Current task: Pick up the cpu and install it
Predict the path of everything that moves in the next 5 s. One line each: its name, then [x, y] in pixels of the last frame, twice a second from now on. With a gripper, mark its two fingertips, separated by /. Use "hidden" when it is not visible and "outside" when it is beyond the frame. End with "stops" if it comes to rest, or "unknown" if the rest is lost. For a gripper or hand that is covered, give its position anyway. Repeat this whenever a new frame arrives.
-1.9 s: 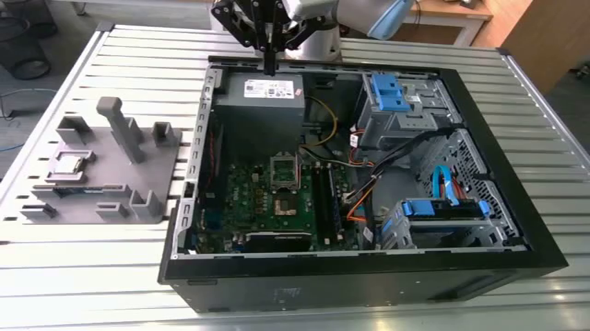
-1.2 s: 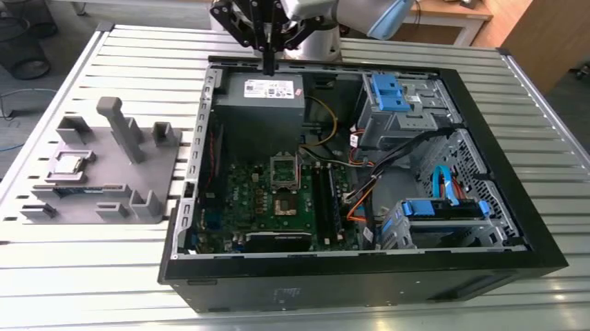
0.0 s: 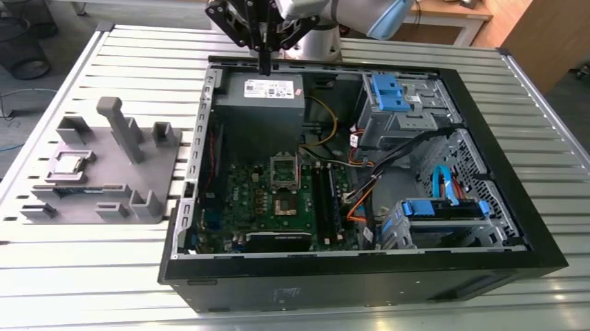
gripper: [266, 76]/[266, 76] [265, 76]/[265, 76] [263, 76]/[262, 76] [261, 76]/[261, 76] [259, 76]/[259, 76] [257, 76]/[256, 75] [254, 75]/[253, 75] [250, 75]/[250, 75] [247, 75]/[246, 75] [244, 75]/[244, 75] [241, 75]/[241, 75]

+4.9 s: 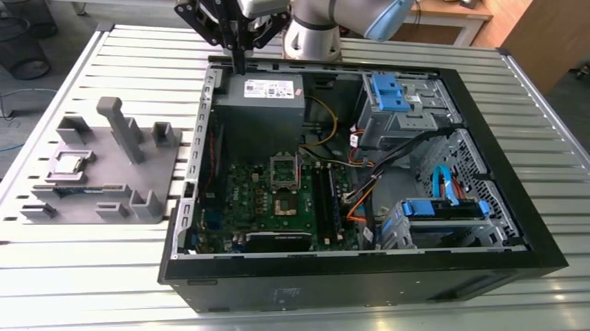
gripper: [242, 75]/[241, 75] [240, 75]/[239, 75] [237, 75]/[237, 75] [235, 75]/[235, 75] [233, 75]/[232, 75] [230, 75]/[230, 75] [228, 75]/[228, 75] [226, 75]/[226, 75] [224, 75]/[223, 75] [221, 75]/[221, 75] [218, 75]/[217, 75]

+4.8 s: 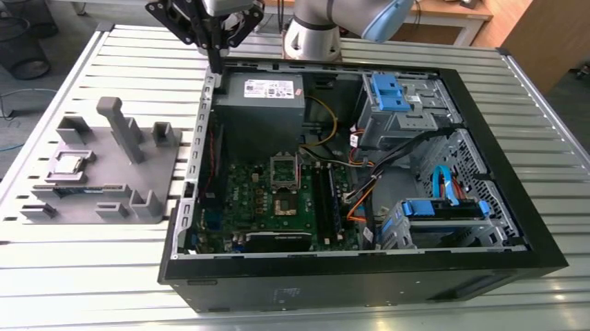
gripper: [219, 75]/[219, 75] [216, 75]/[216, 75] [213, 75]/[213, 75] [210, 75]/[210, 75] [207, 75]/[206, 75] [204, 75]/[203, 75] [200, 75]/[200, 75] [197, 75]/[197, 75] [194, 75]/[194, 75] [191, 75]/[191, 75] [188, 75]/[188, 75]

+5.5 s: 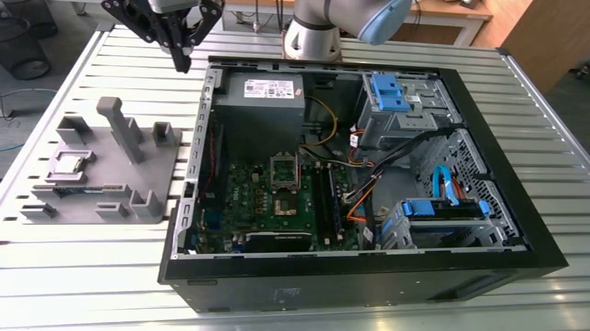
gripper: [185, 75]/[185, 75] [182, 75]/[181, 75] [178, 75]/[178, 75] [175, 75]/[175, 75] [172, 75]/[172, 75] [169, 75]/[168, 75] [166, 75]/[165, 75] [162, 75]/[162, 75] [159, 75]/[158, 75] [155, 75]/[155, 75] [152, 75]/[152, 75]

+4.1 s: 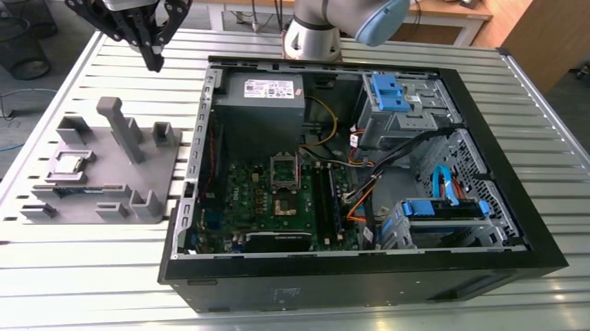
gripper: [158, 75]/[157, 75] [155, 75]/[154, 75] [151, 75]/[151, 75] [148, 75]/[148, 75] [145, 75]/[145, 75] [142, 75]/[141, 75] [138, 75]/[138, 75] [135, 75]/[134, 75] [131, 75]/[131, 75] [128, 74]/[127, 74] [125, 74]/[124, 74]

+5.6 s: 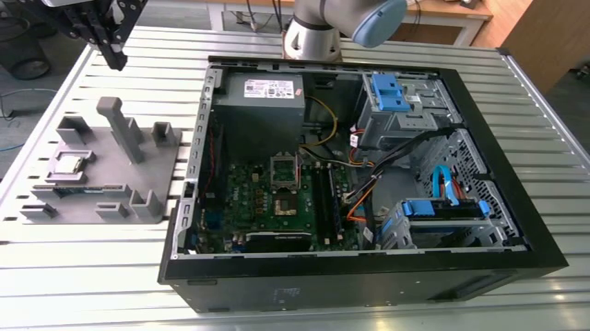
gripper: [121, 74]/[120, 74] [116, 75]/[116, 75] [112, 75]/[111, 75] [107, 77]/[107, 77] [104, 79]/[104, 79] [101, 81]/[100, 81] [97, 84]/[97, 84] [95, 89]/[94, 89] [91, 94]/[90, 94] [86, 97]/[85, 97] [79, 99]/[78, 99]

